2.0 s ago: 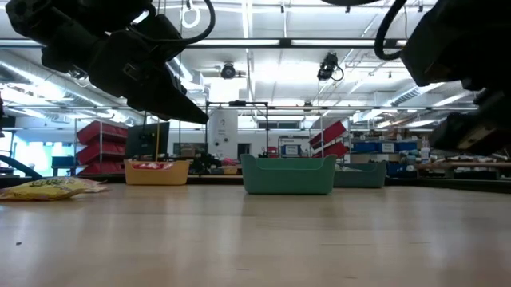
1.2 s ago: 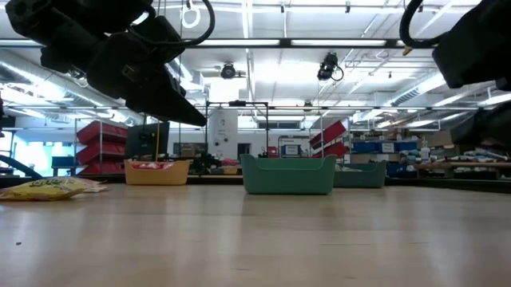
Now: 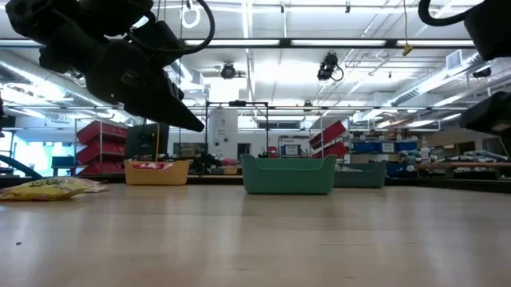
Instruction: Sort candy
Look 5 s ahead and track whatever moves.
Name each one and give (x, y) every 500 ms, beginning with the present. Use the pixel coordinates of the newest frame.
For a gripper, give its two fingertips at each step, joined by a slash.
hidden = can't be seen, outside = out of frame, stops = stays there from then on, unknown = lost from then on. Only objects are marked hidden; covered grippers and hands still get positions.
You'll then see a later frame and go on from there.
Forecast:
robot's left gripper: (202, 128)/(202, 128) (201, 131)/(201, 131) (200, 133)/(200, 133) (199, 135)/(199, 135) (197, 138)/(197, 138) (195, 140)/(195, 140) (195, 140)/(195, 140) (197, 139)/(197, 139) (198, 137)/(198, 137) (195, 141)/(195, 141) (195, 141)/(195, 141)
robot's right gripper: outside outside/(491, 210) outside (449, 195)/(426, 190) (478, 169)/(430, 166) (464, 187)/(430, 180) (463, 208)/(441, 201) (375, 128)/(375, 128) (295, 92)/(295, 92) (380, 130)/(369, 130) (473, 191)/(423, 175)

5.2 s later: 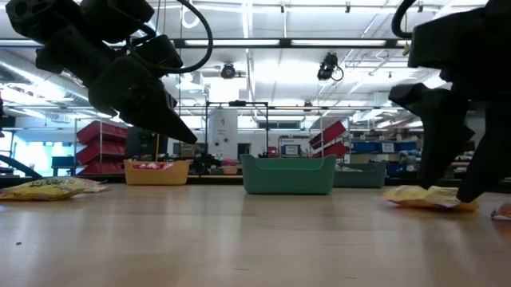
yellow candy packet: (431, 198) (423, 197) (415, 197) (404, 196) (382, 195) (372, 190) (349, 166) (311, 142) (298, 169) (295, 175) (295, 175)
robot's left gripper: (195, 141)/(195, 141) (194, 143)/(194, 143) (191, 146)/(191, 146) (191, 147)/(191, 146) (190, 148)/(190, 148) (190, 148)/(190, 148) (190, 147)/(190, 147) (191, 146)/(191, 146) (193, 144)/(193, 144) (147, 147)/(147, 147) (90, 157)/(86, 156)
robot's right gripper: (468, 202)/(432, 189) (437, 200)/(436, 200) (459, 187)/(430, 178) (417, 196)/(412, 193) (383, 148)/(380, 148) (412, 212)/(389, 198) (365, 160)/(365, 160) (299, 117)/(299, 117) (305, 162)/(305, 161) (297, 131)/(295, 127) (292, 129)/(289, 126)

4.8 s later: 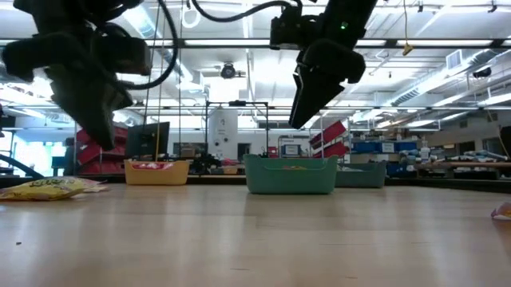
yellow candy packet: (53, 187) (53, 187) (52, 187) (51, 187) (51, 188) (64, 186) (113, 168) (165, 130) (221, 106) (219, 150) (203, 187)
yellow candy packet: (34, 192) (34, 192) (28, 192) (23, 192) (19, 192) (20, 192) stops
robot's left gripper: (110, 149)/(109, 149) (83, 171)/(65, 170) (73, 199)/(58, 204) (82, 170)/(81, 170) (37, 177)/(8, 184) (51, 186)/(47, 188) (95, 151)/(95, 151) (142, 95)/(142, 95) (211, 79)/(211, 79) (251, 101)/(251, 101) (198, 151)/(198, 151)
robot's right gripper: (295, 128)/(293, 125) (290, 125)/(287, 122) (287, 123)/(284, 119) (299, 118)/(296, 114) (296, 116)/(293, 112) (296, 115)/(293, 111) (317, 81)/(316, 81) (327, 78)/(326, 78) (346, 87)/(345, 85) (353, 80)/(353, 78) (354, 74)/(353, 73)

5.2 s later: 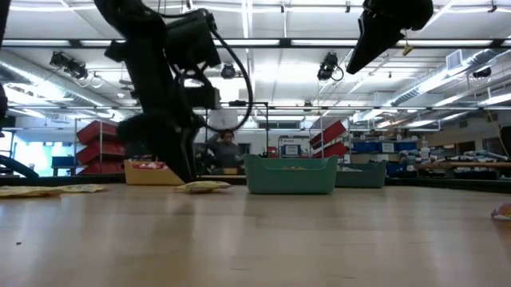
yellow candy packet: (203, 187) (198, 185) (222, 147) (264, 137) (278, 152) (276, 162) (274, 170) stops
yellow candy packet: (24, 192) (24, 192) (24, 192) (24, 192) (24, 192) (24, 192) (24, 192) (24, 192) (24, 192) (22, 191) (91, 166)
green plastic bin: (291, 175) (291, 175) (291, 175) (291, 175) (288, 175) (284, 175) stops
robot's left gripper: (193, 177)/(188, 180) (197, 191)/(195, 195) (209, 133)/(209, 133) (258, 129)/(258, 129) (254, 155)/(254, 155) (254, 150)/(250, 154) (254, 117)/(251, 120) (169, 116)/(163, 114) (67, 163)/(62, 166) (44, 201)/(38, 204) (86, 179)/(86, 179)
robot's right gripper: (352, 74)/(351, 72) (351, 73)/(350, 72) (352, 74)/(351, 72) (352, 74)/(351, 72) (353, 74)/(351, 73) (352, 74)/(351, 73) (355, 75)/(353, 74) (341, 113)/(340, 113) (331, 110)/(330, 110) stops

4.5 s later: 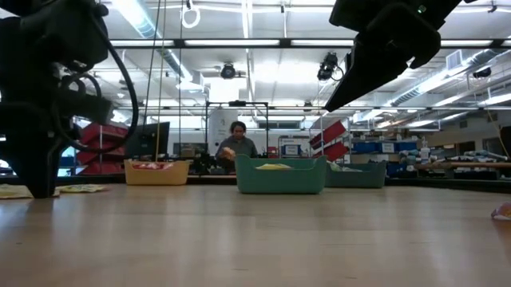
yellow candy packet: (22, 191) (91, 166) (188, 135) (257, 143) (272, 158) stops
yellow and pink candy packet: (506, 212) (506, 212) (506, 212) (506, 212) (506, 212) (506, 212) (506, 212) (507, 213) (508, 217) (494, 215) (470, 210)
robot's left gripper: (44, 201)/(38, 204) (86, 179)/(86, 179) (211, 101)/(211, 101) (274, 132)/(274, 132) (276, 138)/(275, 139) (267, 112)/(267, 112) (218, 63)/(218, 63) (190, 83)/(190, 83) (187, 86)/(187, 86) stops
robot's right gripper: (331, 109)/(330, 109) (332, 110)/(331, 110) (351, 123)/(350, 122) (355, 126)/(354, 125) (357, 126)/(356, 125) (358, 114)/(356, 112) (357, 132)/(357, 132) (487, 174)/(461, 179) outside (452, 166)/(452, 166) (348, 124)/(347, 124)

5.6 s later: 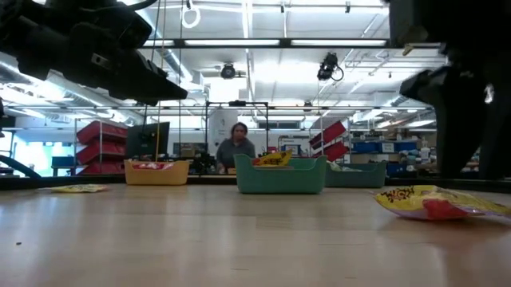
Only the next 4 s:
yellow and pink candy packet: (442, 203) (443, 200) (311, 135) (295, 140) (299, 160) stops
robot's left gripper: (186, 94)/(186, 94) (187, 95)/(187, 95) (189, 101)/(188, 101) (181, 110)/(181, 110) (178, 114)/(177, 114) (162, 123)/(162, 123) (90, 166)/(88, 167) (91, 182)/(90, 187) (99, 191)/(98, 192)
robot's right gripper: (492, 179)/(453, 176) (473, 211)/(470, 210) (324, 136)/(324, 136) (303, 140)/(303, 140) (306, 157)/(307, 155) (287, 155)/(288, 155) (273, 131)/(276, 130) (272, 129)/(275, 128) (276, 125)/(277, 125)

